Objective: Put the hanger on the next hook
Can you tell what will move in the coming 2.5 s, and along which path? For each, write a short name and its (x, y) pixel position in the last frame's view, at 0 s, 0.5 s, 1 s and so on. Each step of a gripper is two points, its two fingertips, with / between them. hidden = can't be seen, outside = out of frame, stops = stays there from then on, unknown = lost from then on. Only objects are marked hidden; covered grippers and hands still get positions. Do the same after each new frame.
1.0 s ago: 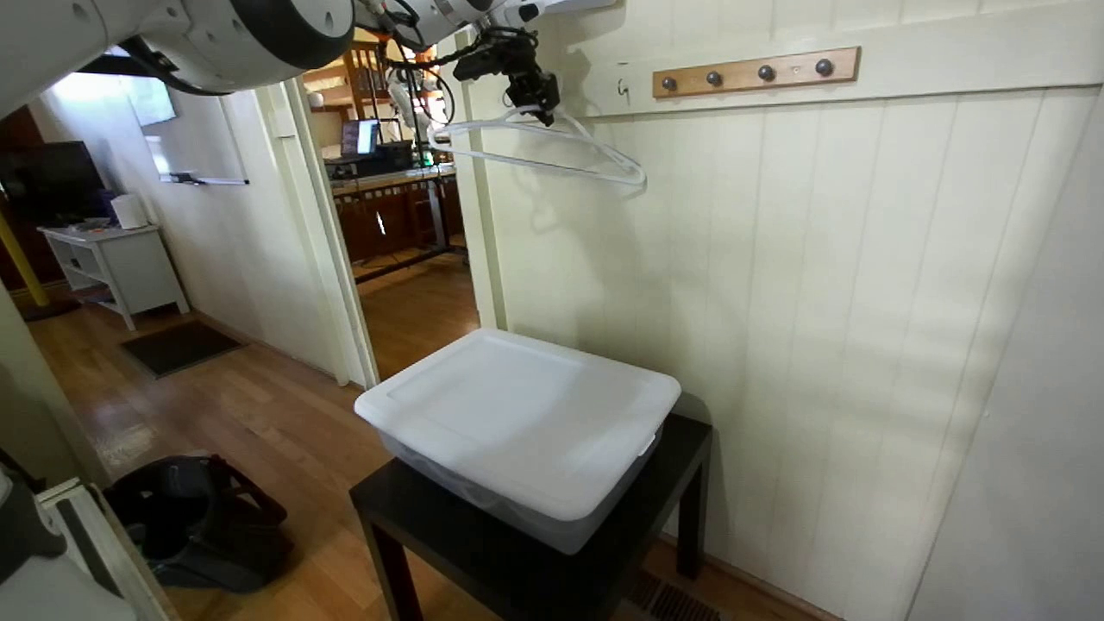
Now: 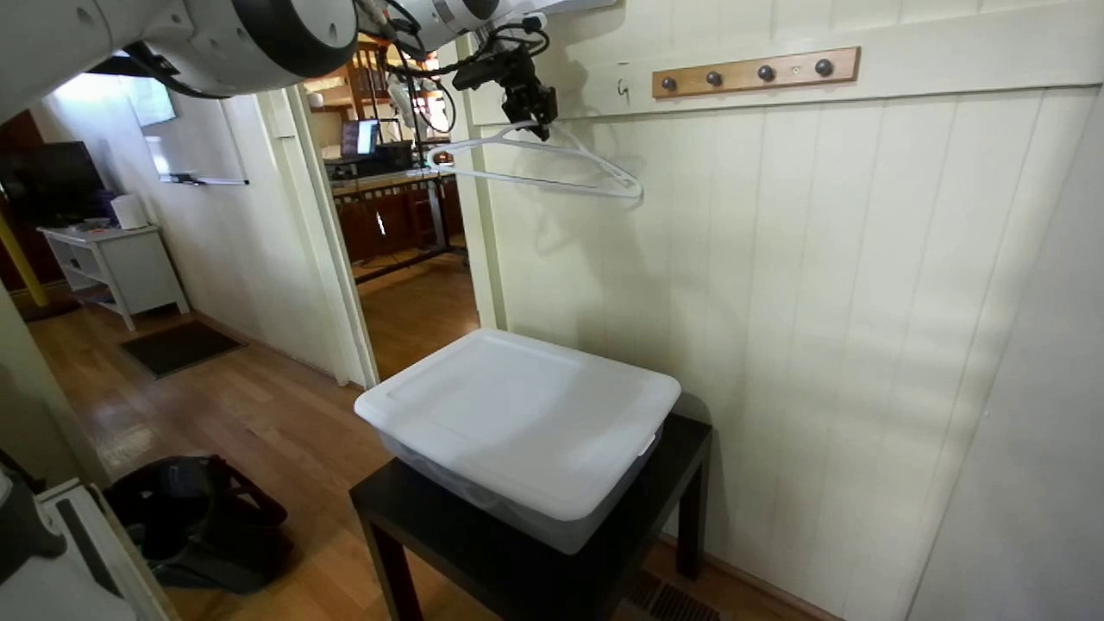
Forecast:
white plastic hanger: (545, 159) (542, 165) (542, 171) (558, 172) (566, 173) (567, 174)
gripper: (550, 139)/(548, 140) (551, 137)/(533, 141) (545, 128)/(520, 133) (537, 121)/(515, 124) stops

